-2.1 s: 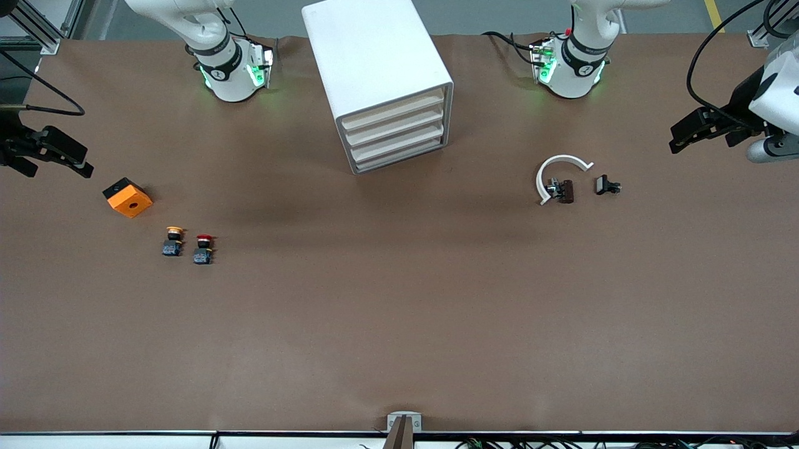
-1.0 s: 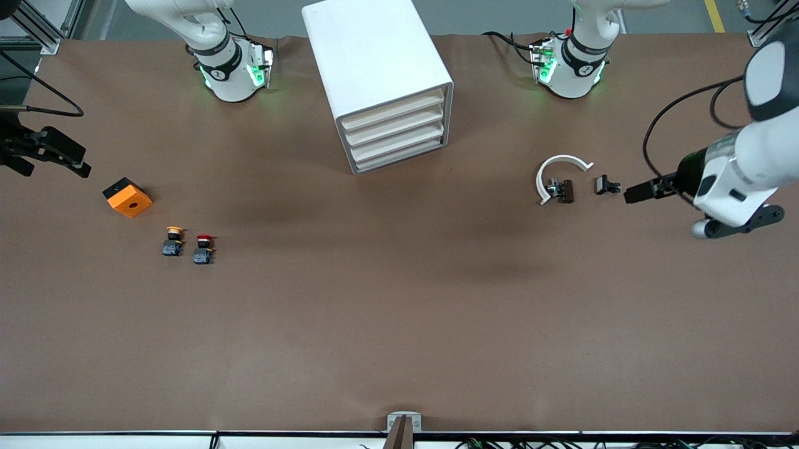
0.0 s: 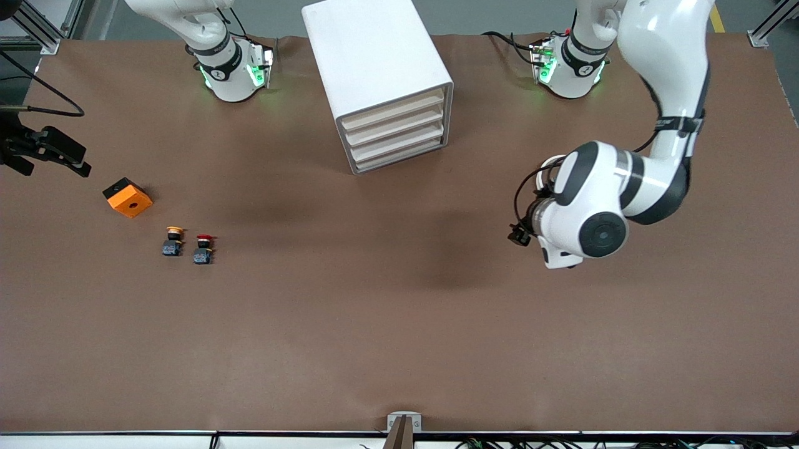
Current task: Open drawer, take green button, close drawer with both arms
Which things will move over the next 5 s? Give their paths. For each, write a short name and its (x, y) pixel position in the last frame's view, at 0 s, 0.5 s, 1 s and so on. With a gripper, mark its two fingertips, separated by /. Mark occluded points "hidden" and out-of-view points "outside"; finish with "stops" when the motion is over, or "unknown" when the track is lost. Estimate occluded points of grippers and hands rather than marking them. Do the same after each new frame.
white drawer: (387, 114) (387, 114) (387, 114) (387, 114) (387, 114) (388, 115) (393, 130) (402, 151) stops
green push button: hidden hidden hidden hidden hidden hidden (394, 142) (402, 162) stops
robot's left gripper: (513, 225)/(534, 194) (475, 211)/(482, 178) (433, 188)/(434, 159) (407, 161)/(404, 141) (399, 146)/(396, 133) (397, 139)/(397, 136) (407, 160)/(406, 157) (414, 186)/(412, 178) (436, 222)/(432, 193) (495, 269)/(494, 232) (561, 278)/(573, 237)
robot's right gripper: (33, 171)/(86, 172) (33, 171)/(87, 172) (34, 171)/(87, 172) (34, 171)/(88, 172) (34, 171)/(88, 172) (34, 171)/(88, 172) (59, 177)/(113, 175) (114, 203)/(166, 197) (168, 210)/(216, 211) (273, 179)/(313, 194) (339, 162)/(370, 185)

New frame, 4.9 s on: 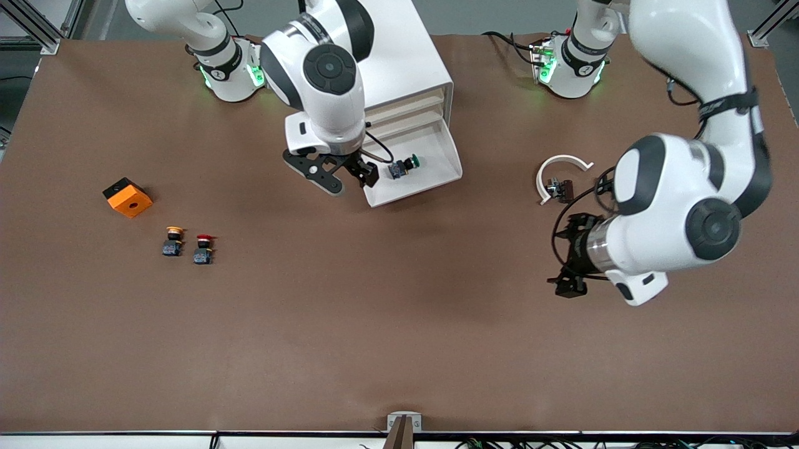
green push button: (403, 166) (403, 166) (403, 166) (403, 166) (403, 166) (403, 166) hidden hidden (332, 191) (246, 228) (223, 257)
robot's left gripper: (551, 280)/(558, 238) (587, 272)/(608, 234) (581, 266)/(604, 229) (583, 251)/(607, 215) (576, 245)/(602, 210) (568, 243)/(595, 208) (553, 242)/(581, 209) (522, 248)/(554, 221) (468, 250)/(500, 230) (430, 242)/(461, 228) (411, 214)/(440, 203)
robot's right gripper: (330, 161)/(362, 183) (367, 166)/(394, 190) (375, 166)/(401, 188) (381, 161)/(406, 184) (381, 162)/(405, 185) (387, 163)/(405, 181) (397, 168)/(408, 178) (380, 175)/(390, 186) (312, 194)/(327, 203) (236, 241)/(252, 243) (216, 269)/(231, 268)

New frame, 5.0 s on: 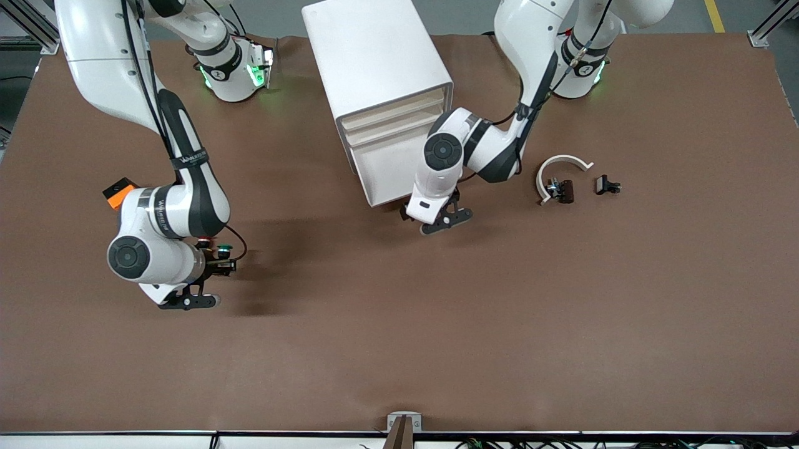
white drawer: (403, 155) (400, 146) (391, 123) (387, 114) stops
robot's left gripper: (411, 216)/(441, 205) (397, 197)/(426, 187) (381, 174)/(410, 165) (376, 166)/(405, 157) (372, 157)/(401, 149) (377, 170)/(406, 160) (425, 235)/(454, 219) (497, 253)/(528, 233) (576, 243)/(614, 224) (640, 218)/(682, 201) (666, 194)/(713, 180)
robot's right gripper: (215, 269)/(230, 268) (225, 267)/(239, 266) (220, 264)/(244, 262) (189, 252)/(226, 250) (123, 224)/(166, 223) (56, 225)/(102, 220) (55, 218)/(104, 212) (59, 202)/(109, 197) (45, 201)/(97, 197) (46, 196)/(98, 193) (43, 176)/(95, 173)

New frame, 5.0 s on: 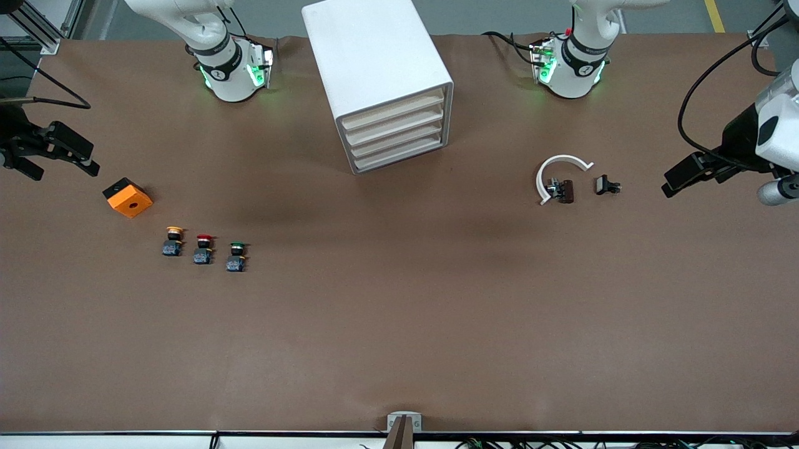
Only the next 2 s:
robot's left gripper: (667, 193)/(714, 180) (696, 161)/(746, 150) (690, 151)/(743, 147) (669, 141)/(722, 139) (668, 135)/(720, 133)

